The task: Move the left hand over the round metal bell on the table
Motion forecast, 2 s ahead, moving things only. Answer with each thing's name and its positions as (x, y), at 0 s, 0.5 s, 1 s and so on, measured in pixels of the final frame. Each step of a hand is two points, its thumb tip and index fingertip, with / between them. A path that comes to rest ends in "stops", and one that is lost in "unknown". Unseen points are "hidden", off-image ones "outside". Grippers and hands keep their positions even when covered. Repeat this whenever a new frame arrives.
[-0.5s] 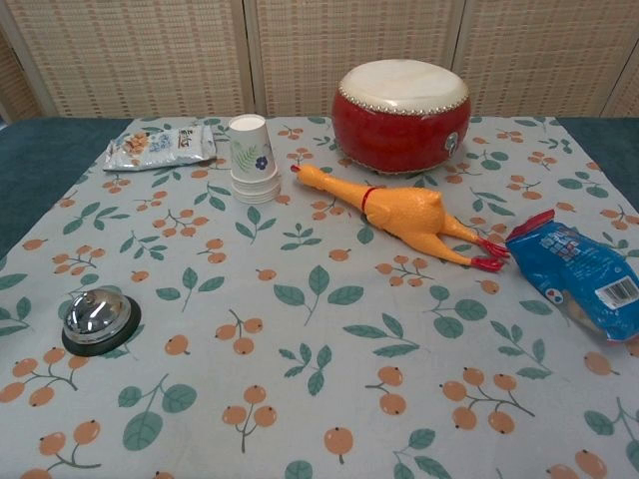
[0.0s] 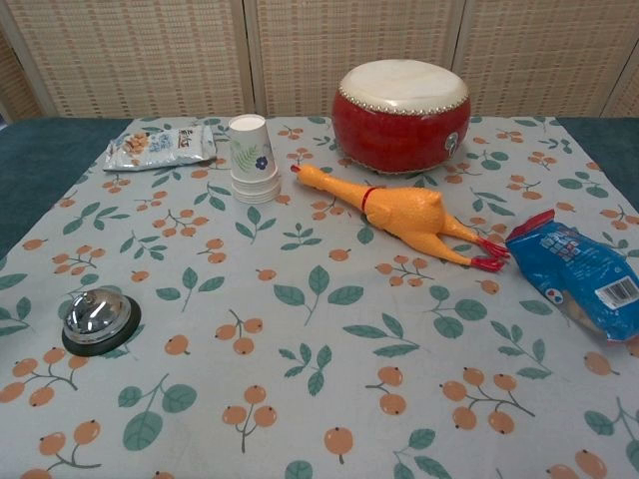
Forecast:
black and silver robot hand: outside (51, 258)/(137, 220) (75, 291)/(152, 253) (67, 294)/(146, 255) (56, 272)/(139, 229)

